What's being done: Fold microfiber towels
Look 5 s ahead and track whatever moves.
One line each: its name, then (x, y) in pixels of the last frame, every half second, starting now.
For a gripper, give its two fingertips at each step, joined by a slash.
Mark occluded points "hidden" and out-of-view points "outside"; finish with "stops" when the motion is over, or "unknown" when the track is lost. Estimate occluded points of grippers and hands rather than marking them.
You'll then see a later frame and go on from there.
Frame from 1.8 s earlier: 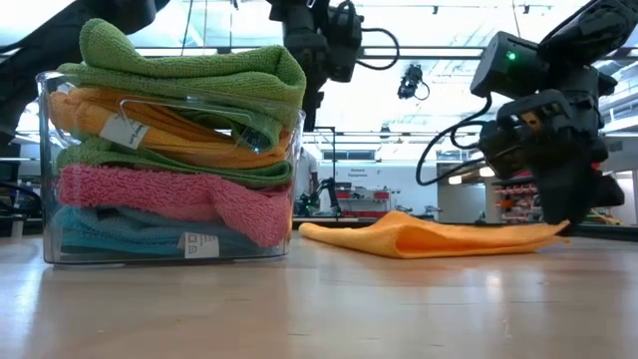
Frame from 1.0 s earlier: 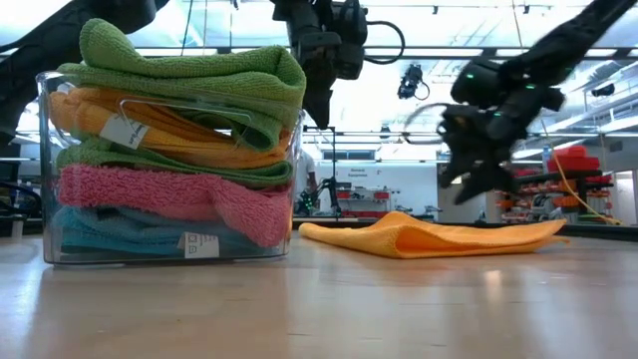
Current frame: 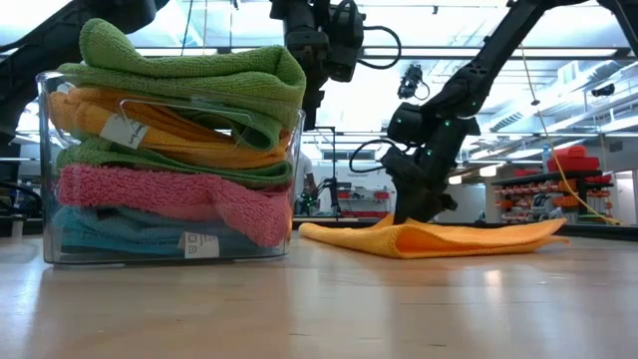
orange microfiber towel: (434, 237) (425, 232) (424, 227) (426, 224) (426, 223) (428, 219) (438, 213) (456, 212) (470, 213) (477, 213) (478, 215)
robot's left gripper: (312, 130)/(312, 125) (309, 130)/(309, 125) (328, 138)/(329, 133) (327, 204)/(335, 198) (339, 213)/(350, 210) (335, 215)/(345, 210) (331, 172)/(336, 164) (327, 170)/(332, 161) (386, 169)/(390, 154) (389, 232)/(400, 225) (378, 244)/(390, 239)
robot's right gripper: (396, 226)/(408, 233) (401, 230)/(402, 230) (399, 189)/(399, 189) (404, 192)/(404, 192) (403, 191)/(403, 191) (404, 177)/(404, 177) (427, 172)/(427, 172) (459, 175)/(459, 174) (470, 161)/(469, 160) (505, 183)/(504, 183) (512, 170)/(512, 170)

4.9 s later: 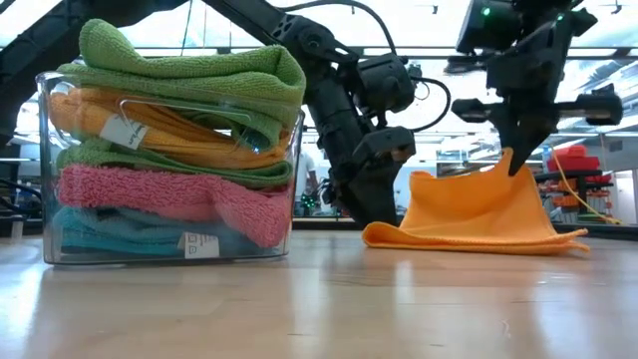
orange microfiber towel: (478, 213) (478, 223) (478, 223) (476, 222) (473, 222) (470, 222) (470, 219) (466, 219) (465, 222) (463, 225) (459, 228)
robot's left gripper: (378, 244)/(390, 239) (378, 245)/(390, 240) (377, 245)/(389, 240) (388, 208)/(401, 193) (386, 213)/(413, 187) (402, 220)/(425, 198) (410, 205)/(411, 204) (400, 194)/(401, 193) (391, 207)/(392, 206) (390, 209)/(392, 207) (388, 213)/(390, 212)
robot's right gripper: (510, 176)/(509, 176) (535, 190)/(534, 190) (511, 192)/(511, 192) (510, 192)/(509, 192) (507, 191)/(506, 191) (506, 191)/(505, 191) (499, 185)/(498, 185) (510, 188)/(510, 188) (513, 194)/(512, 194) (512, 201)/(511, 201) (527, 225)/(526, 224)

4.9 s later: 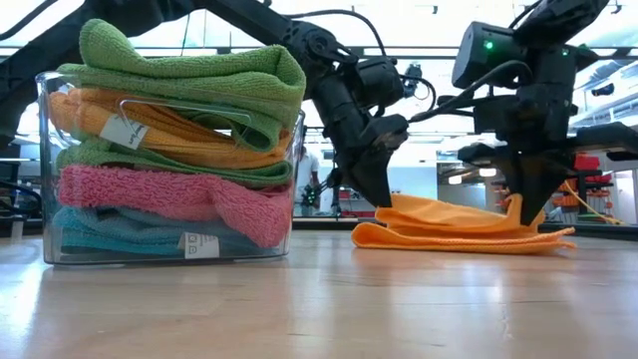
orange microfiber towel: (460, 228) (458, 228) (458, 228) (458, 228) (455, 230) (450, 235) (462, 234) (462, 234) (462, 235) (451, 228) (438, 220)
robot's left gripper: (389, 211)/(391, 210) (388, 214)/(391, 212) (382, 214)/(388, 209) (397, 186)/(402, 176) (439, 212)/(451, 208) (406, 237)/(417, 232) (397, 200)/(404, 191) (382, 211)/(394, 200) (384, 230)/(392, 223) (387, 228)/(388, 227) (385, 192)/(385, 191)
robot's right gripper: (525, 224)/(524, 224) (548, 224)/(522, 224) (568, 208)/(533, 210) (489, 191)/(481, 195) (472, 210)/(473, 213) (499, 239)/(499, 240) (478, 211)/(478, 212) (473, 209)/(479, 217) (499, 238)/(502, 245) (498, 237)/(498, 237) (462, 197)/(462, 196)

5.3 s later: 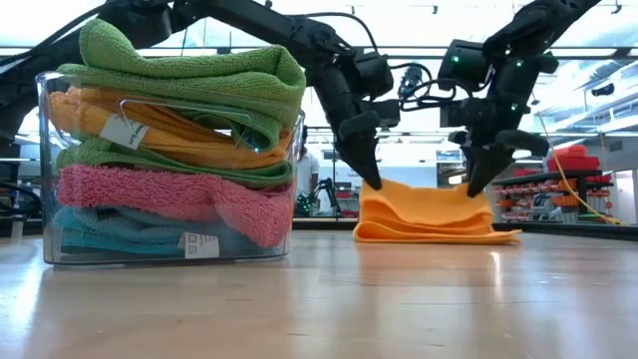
orange microfiber towel: (431, 214) (436, 218) (440, 220) (441, 220) (440, 220) (435, 222) (433, 227) stops
robot's left gripper: (381, 187)/(381, 187) (375, 197)/(377, 196) (397, 176)/(401, 167) (379, 235)/(383, 233) (385, 237)/(388, 236) (378, 236)/(381, 235) (382, 236)/(385, 235) (383, 236)/(386, 235) (384, 236)/(387, 234) (384, 236)/(387, 234) (396, 209)/(399, 206)
robot's right gripper: (471, 196)/(471, 195) (471, 196)/(471, 196) (471, 196)/(471, 196) (471, 197)/(471, 196) (475, 193)/(475, 193) (505, 214)/(502, 213) (501, 202)/(499, 208) (469, 186)/(477, 202) (455, 230)/(463, 242) (457, 232)/(457, 233) (452, 223)/(454, 227)

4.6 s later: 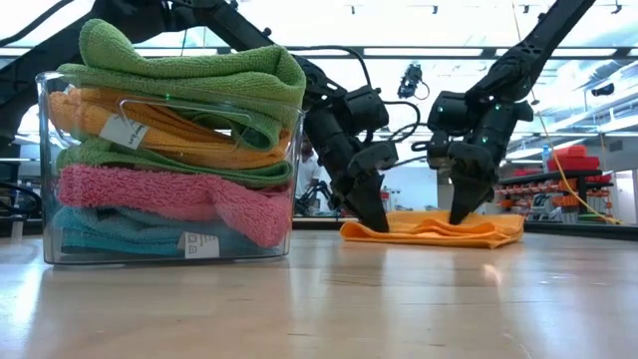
orange microfiber towel: (434, 229) (433, 231) (433, 231) (432, 231) (440, 222) (439, 220) (436, 217) (432, 215) (431, 210) stops
robot's left gripper: (386, 234)/(388, 232) (398, 209)/(400, 206) (398, 218)/(401, 215) (398, 221)/(401, 219) (396, 222)/(398, 220) (400, 227)/(403, 226) (396, 232)/(398, 232) (389, 230)/(390, 229) (360, 240)/(360, 240) (359, 212)/(360, 212) (363, 233)/(363, 233)
robot's right gripper: (454, 226)/(454, 227) (453, 224)/(457, 231) (448, 223)/(456, 241) (449, 234)/(452, 240) (453, 221)/(453, 221) (447, 216)/(447, 216) (437, 209)/(437, 209) (437, 207)/(437, 208) (434, 192)/(434, 192) stops

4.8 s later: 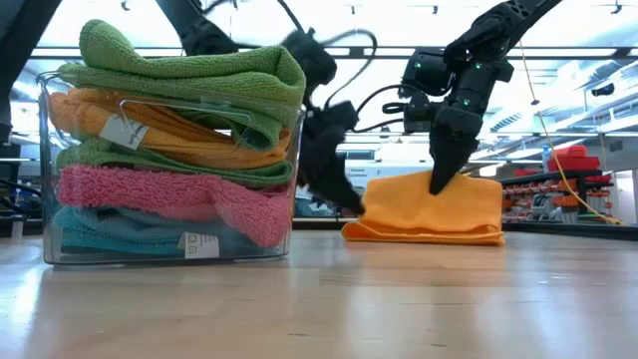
orange microfiber towel: (429, 209) (425, 208) (421, 208) (419, 208) (416, 208) (414, 208) (413, 210) (414, 214) (416, 219) (418, 222) (412, 224)
robot's left gripper: (363, 212)/(364, 212) (369, 241)/(370, 241) (366, 242)/(368, 242) (367, 242)/(368, 242) (367, 241)/(368, 241) (367, 241)/(368, 240) (367, 240)/(368, 240) (367, 240)/(368, 240) (353, 226)/(355, 225) (376, 166)/(377, 164) (365, 219)/(369, 217)
robot's right gripper: (434, 193)/(434, 194) (432, 190)/(432, 191) (427, 190)/(427, 191) (428, 198)/(428, 198) (419, 196)/(418, 196) (417, 197)/(417, 196) (418, 206)/(418, 206) (423, 220)/(423, 219) (418, 184)/(420, 190) (410, 194)/(411, 201) (426, 214)/(427, 221)

